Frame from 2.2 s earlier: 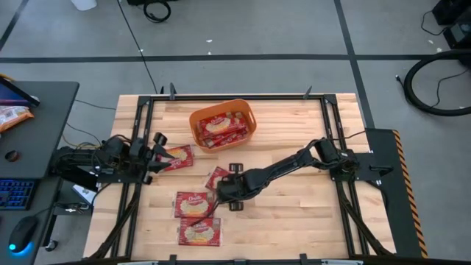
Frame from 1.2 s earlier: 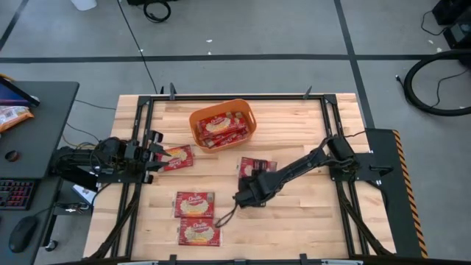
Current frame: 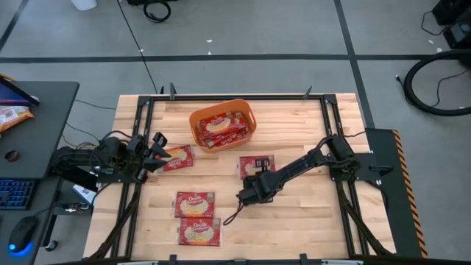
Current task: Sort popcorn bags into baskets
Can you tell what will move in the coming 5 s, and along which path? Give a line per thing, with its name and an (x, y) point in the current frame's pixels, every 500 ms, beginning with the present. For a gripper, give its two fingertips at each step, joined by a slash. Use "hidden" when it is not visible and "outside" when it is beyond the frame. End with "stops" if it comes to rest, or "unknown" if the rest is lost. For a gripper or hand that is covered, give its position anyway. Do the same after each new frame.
red popcorn bag: (257, 166) (247, 158) (229, 143) (217, 129) (221, 124) stops
robot's left gripper: (171, 157)/(168, 163) (171, 157)/(167, 162) (171, 157)/(167, 161) (179, 164)/(176, 168) (182, 166)/(179, 171) (181, 163)/(178, 168) (185, 152)/(184, 157) (184, 161)/(185, 167) (179, 164)/(182, 173) (177, 161)/(179, 170) (176, 167)/(176, 168)
robot's right gripper: (261, 176)/(261, 176) (253, 165)/(253, 165) (234, 148)/(234, 148) (222, 124)/(222, 123) (231, 141)/(231, 135) (235, 163)/(236, 157) (247, 167)/(247, 161) (249, 163)/(249, 157) (249, 162)/(249, 157) (247, 165)/(247, 159) (246, 167)/(246, 161)

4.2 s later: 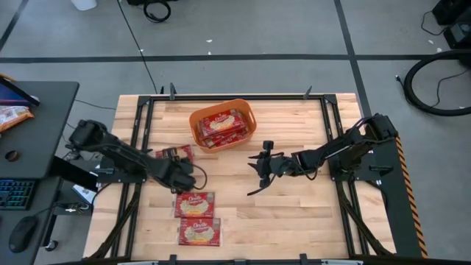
red popcorn bag: (174, 158) hidden hidden (223, 144) (223, 130) (220, 122) stops
red popcorn bag: (194, 205) (194, 205) (194, 205) (194, 205) (194, 205) (194, 205) (195, 199) (197, 191) (198, 182) stops
robot's left gripper: (178, 163)/(180, 172) (176, 162)/(178, 170) (179, 173)/(179, 173) (214, 172)/(214, 172) (227, 129)/(227, 129) (219, 122)/(220, 126) (220, 170)/(220, 178) (197, 201)/(197, 210) (195, 183)/(195, 191) (195, 179)/(194, 187) (194, 183)/(192, 191)

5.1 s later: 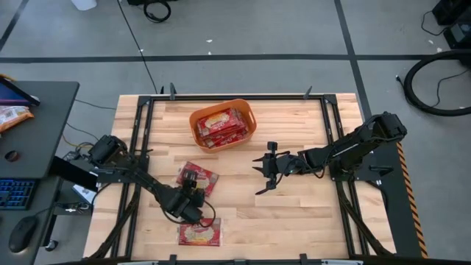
red popcorn bag: (197, 179) (198, 178) (198, 177) (213, 156) (214, 125) stops
red popcorn bag: (199, 231) (199, 231) (199, 231) (199, 231) (199, 231) (199, 231) (199, 231) (197, 225) (196, 211) (195, 194) (196, 179)
robot's left gripper: (194, 183)/(192, 191) (193, 185)/(191, 192) (193, 186)/(193, 186) (219, 166)/(219, 166) (216, 122)/(216, 122) (220, 127)/(222, 134) (219, 197)/(219, 204) (202, 234)/(201, 241) (195, 187)/(195, 194) (192, 183)/(193, 192) (188, 181)/(188, 190)

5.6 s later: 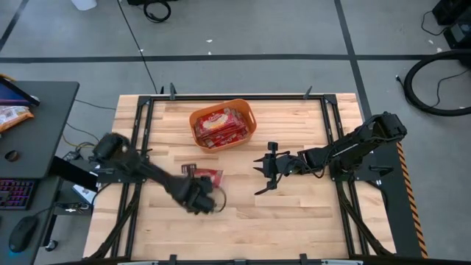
red popcorn bag: (202, 177) (214, 135) (215, 129) (217, 124) (218, 119) stops
robot's left gripper: (195, 184)/(195, 185) (213, 140)/(213, 140) (212, 123)/(212, 123) (210, 127)/(212, 133) (207, 129)/(209, 135) (199, 132)/(201, 138) (188, 133)/(190, 139) (182, 140)/(183, 145) (183, 151)/(183, 153) stops
robot's right gripper: (253, 167)/(253, 162) (253, 168)/(253, 162) (253, 168)/(253, 162) (257, 166)/(258, 161) (265, 160)/(265, 156) (273, 148)/(273, 145) (284, 138)/(284, 136) (293, 135)/(293, 133) stops

